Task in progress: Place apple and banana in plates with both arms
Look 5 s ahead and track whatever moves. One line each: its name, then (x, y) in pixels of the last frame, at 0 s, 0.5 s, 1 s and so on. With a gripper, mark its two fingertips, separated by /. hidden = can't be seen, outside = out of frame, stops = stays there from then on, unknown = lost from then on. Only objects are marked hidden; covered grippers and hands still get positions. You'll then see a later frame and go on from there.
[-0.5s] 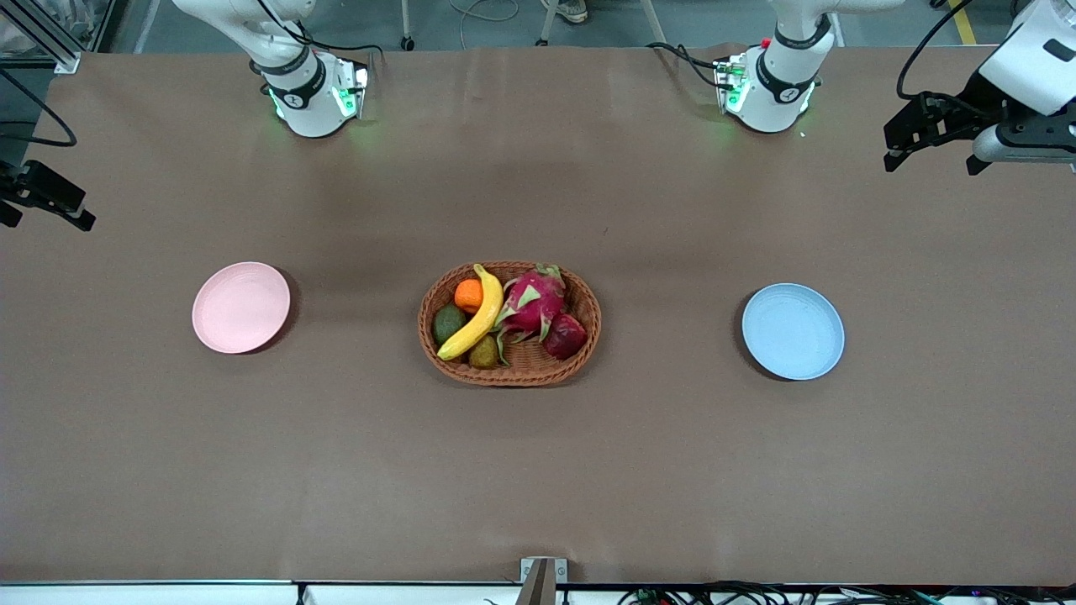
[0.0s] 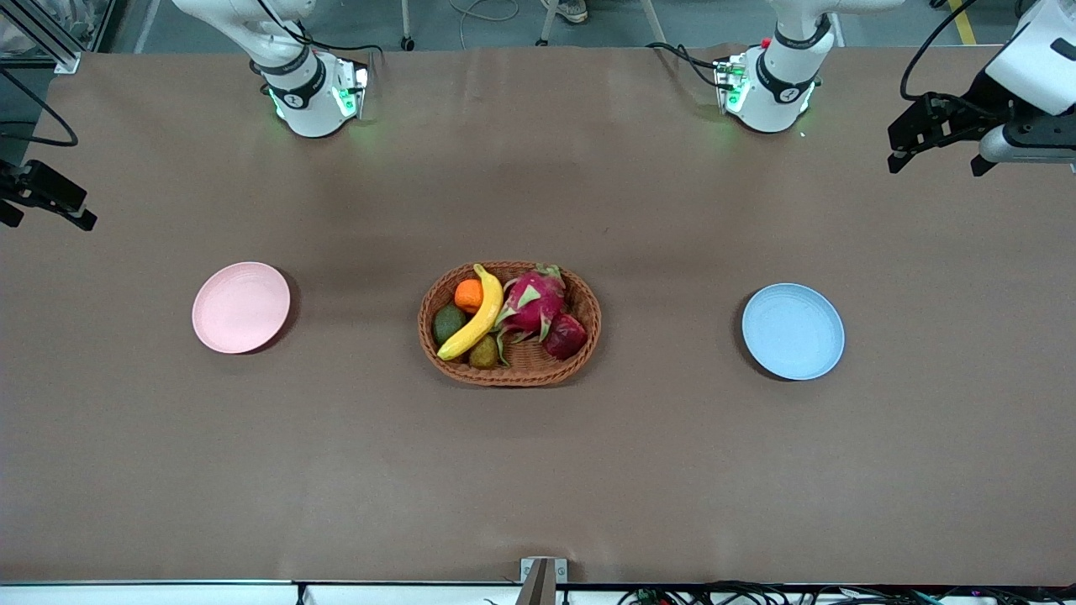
dark red apple: (565, 336) (565, 336) (565, 336) (565, 336) (565, 336) (565, 336) (565, 336) (565, 336) (565, 336) (591, 329) (620, 321)
robot's left gripper: (894, 168)/(970, 171) (849, 214)/(920, 216) (733, 289)/(790, 277) (634, 332)/(679, 307) (582, 350)/(614, 317) (557, 345)/(582, 309) (557, 345)/(581, 309) (553, 352)/(577, 317) (553, 356)/(575, 323) (551, 358)/(572, 328) (562, 341)/(589, 311)
robot's right gripper: (22, 222)/(91, 225) (22, 222)/(91, 225) (140, 266)/(202, 260) (328, 292)/(379, 301) (427, 297)/(466, 324) (462, 309)/(488, 337) (464, 309)/(489, 336) (467, 312)/(486, 333) (468, 313)/(487, 333) (470, 316)/(485, 333) (474, 323)/(486, 337)

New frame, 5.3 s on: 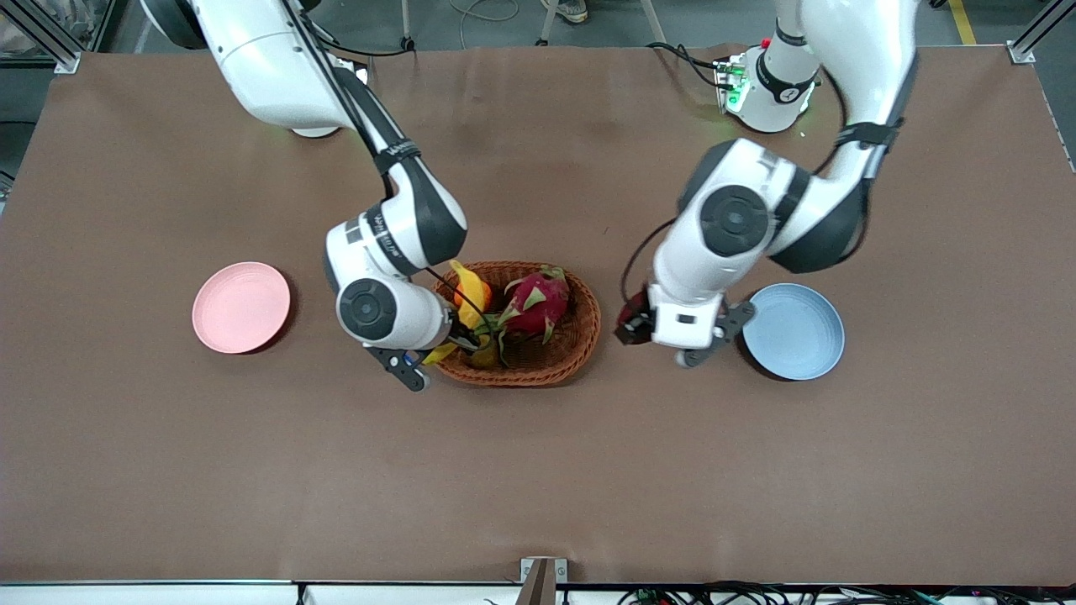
yellow banana: (462, 314) (381, 322) (314, 307) (248, 291) (216, 285) (230, 292) (243, 299) stops
dark red apple: (641, 316) (737, 321) (763, 325) (788, 329) (802, 330) stops
robot's left gripper: (628, 335)/(662, 307) (731, 337)/(769, 314) (775, 335)/(809, 314) (783, 340)/(816, 322) (788, 347)/(824, 328) (807, 341)/(852, 320) (833, 301)/(892, 279) (872, 221)/(946, 215) (896, 185)/(971, 183) (891, 165)/(966, 164) (898, 161)/(973, 160)
robot's right gripper: (455, 320)/(469, 333) (376, 325)/(394, 334) (289, 312)/(307, 318) (232, 288)/(251, 290) (219, 283)/(236, 283) (229, 295)/(247, 295) (235, 296)/(256, 296) (180, 303)/(226, 302) (73, 289)/(133, 286) outside/(69, 264) outside/(57, 258)

